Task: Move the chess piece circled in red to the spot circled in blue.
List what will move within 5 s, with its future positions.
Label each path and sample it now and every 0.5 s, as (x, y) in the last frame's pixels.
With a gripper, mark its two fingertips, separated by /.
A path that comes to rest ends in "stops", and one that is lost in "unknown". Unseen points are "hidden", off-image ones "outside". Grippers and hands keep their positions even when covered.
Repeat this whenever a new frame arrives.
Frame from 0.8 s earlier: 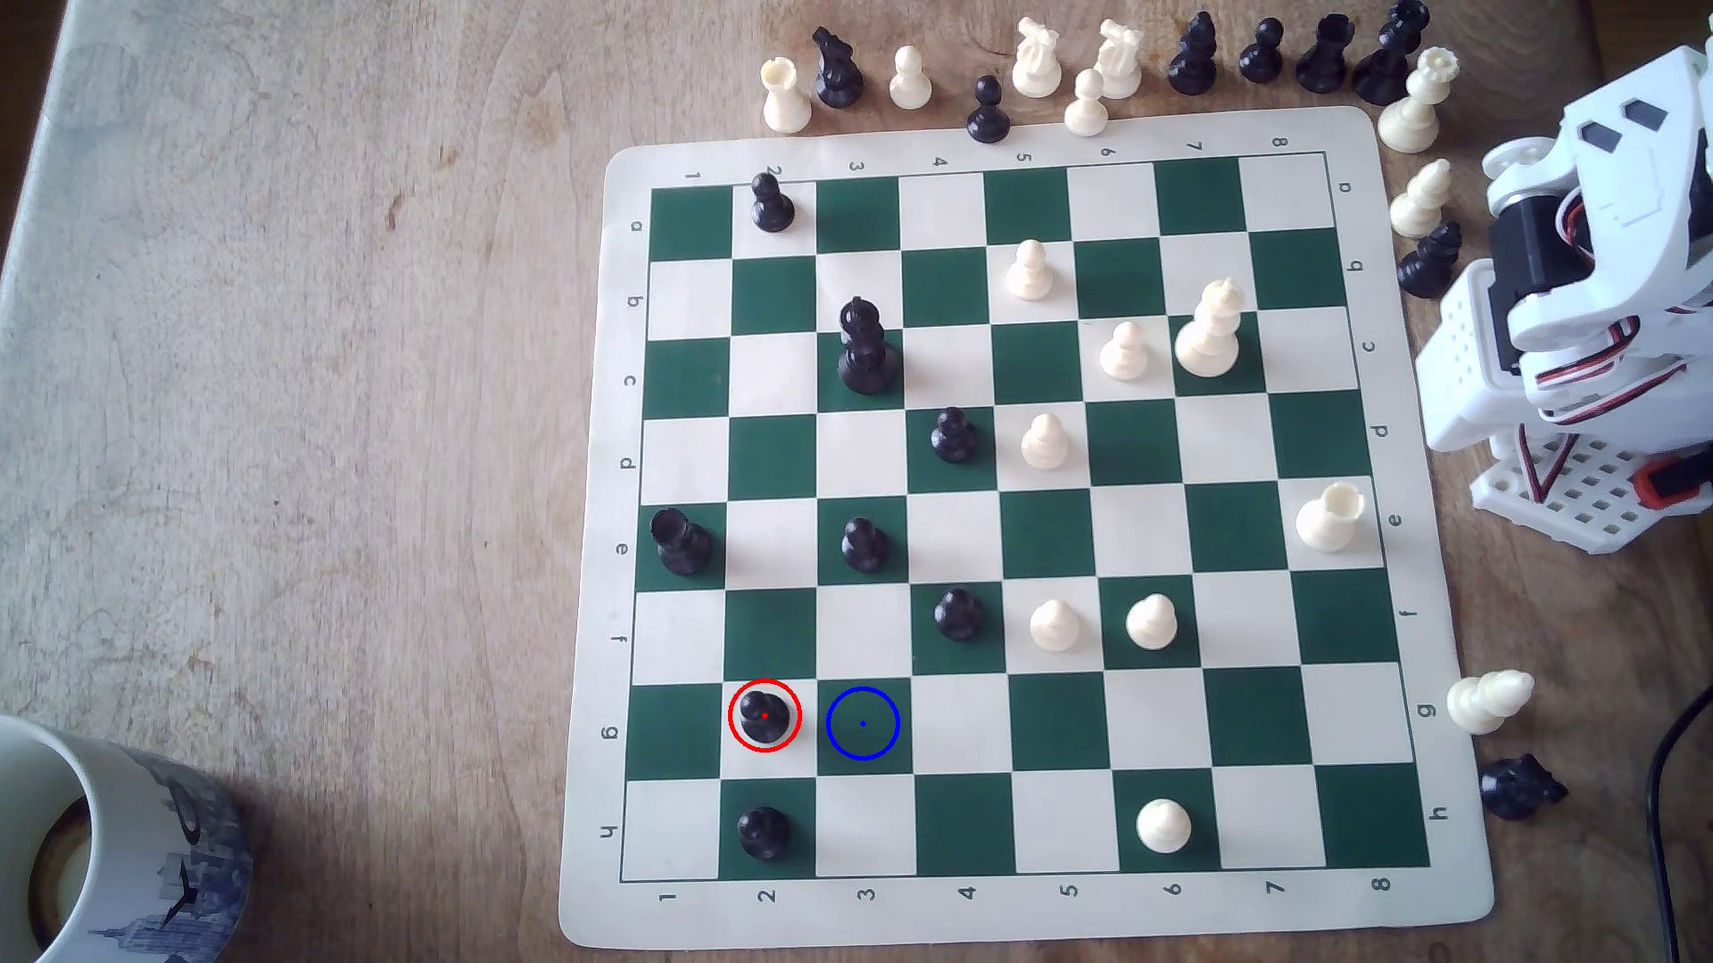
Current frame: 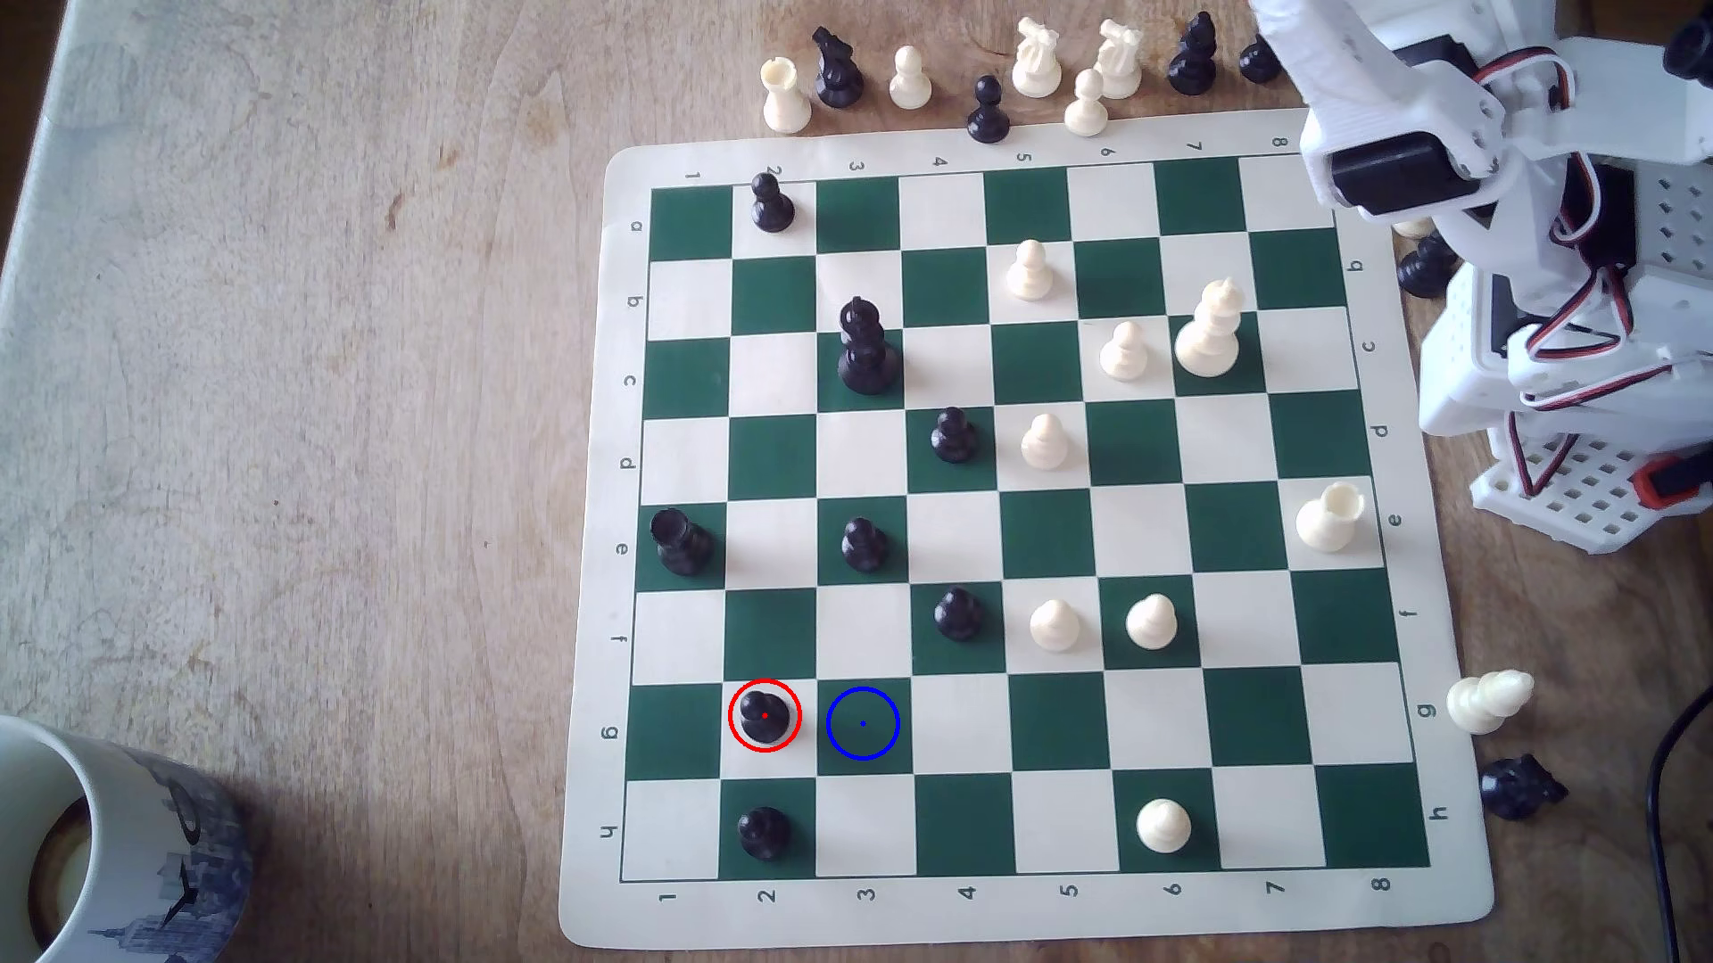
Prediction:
black pawn: (763, 714) (763, 714) (763, 714) (763, 714) (763, 714) (763, 714) (763, 714) (763, 711) (763, 708) (782, 704) (829, 700)
gripper: outside (908, 85)/(908, 85) (894, 441)/(894, 441) (879, 592)/(871, 565) (832, 708)/(821, 672) (786, 713)/(775, 675) (756, 745)/(744, 705) (739, 752)/(729, 717) (750, 753)/(744, 731) (753, 760)/(748, 743) (773, 735)/(768, 716)

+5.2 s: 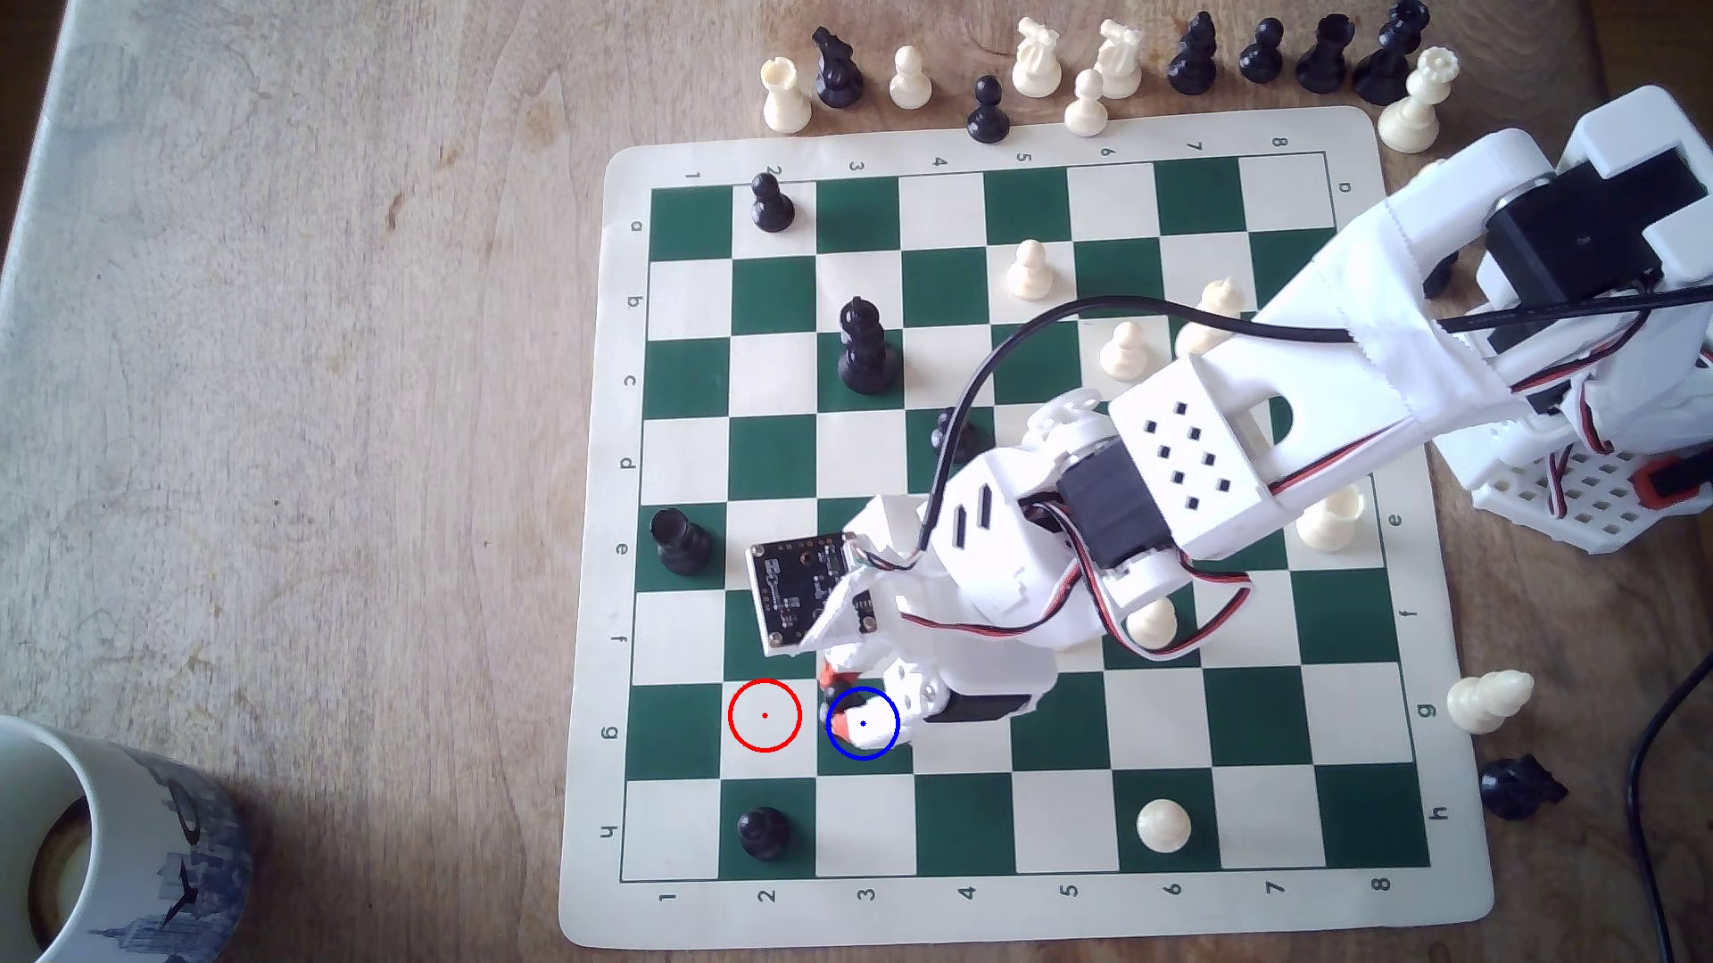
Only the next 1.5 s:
gripper: (828, 752)/(822, 734) (848, 755)/(842, 737) (866, 771)/(859, 754) (852, 760)/(846, 743)

